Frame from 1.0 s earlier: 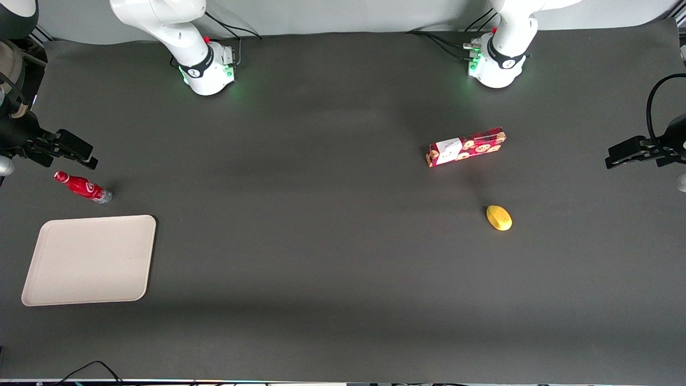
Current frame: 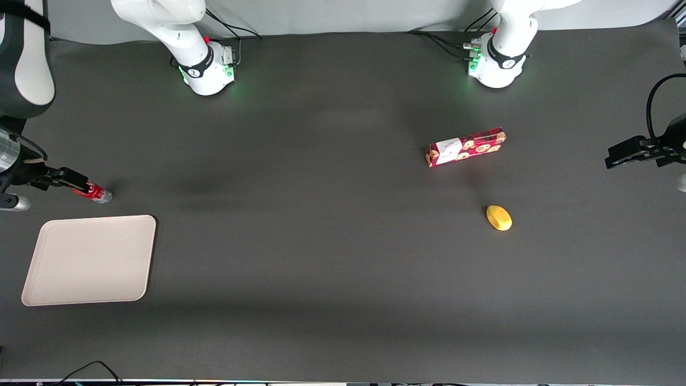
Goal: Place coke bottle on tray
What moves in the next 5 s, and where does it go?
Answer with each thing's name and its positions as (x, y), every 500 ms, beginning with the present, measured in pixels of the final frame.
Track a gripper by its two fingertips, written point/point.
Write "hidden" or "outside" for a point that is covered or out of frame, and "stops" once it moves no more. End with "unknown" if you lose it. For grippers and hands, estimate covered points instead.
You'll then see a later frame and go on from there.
red coke bottle: (85, 188) (85, 188) (85, 188) (85, 188) (85, 188) (82, 189) (59, 191) (4, 206) (1, 243) (17, 257) (30, 260)
gripper: (49, 187)/(86, 190) (27, 185)/(62, 185) (38, 179)/(71, 178) (49, 179)/(80, 179) (54, 182)/(78, 182) (63, 184)/(75, 184) (50, 184)/(61, 184) outside outside outside/(1, 254) (6, 257)/(17, 257)

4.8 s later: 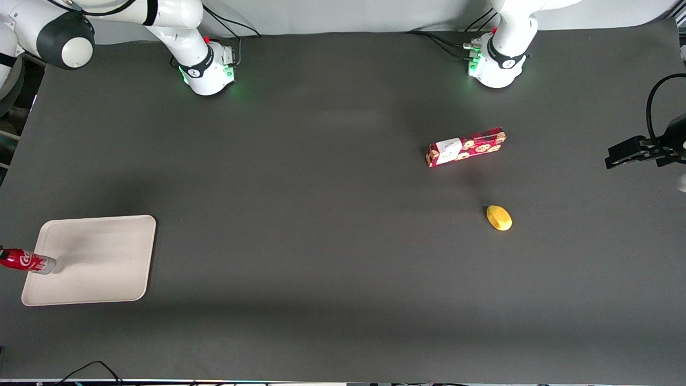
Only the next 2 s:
gripper: outside/(8, 257) (9, 256)/(20, 256) outside/(19, 259) outside (46, 198)/(85, 194)

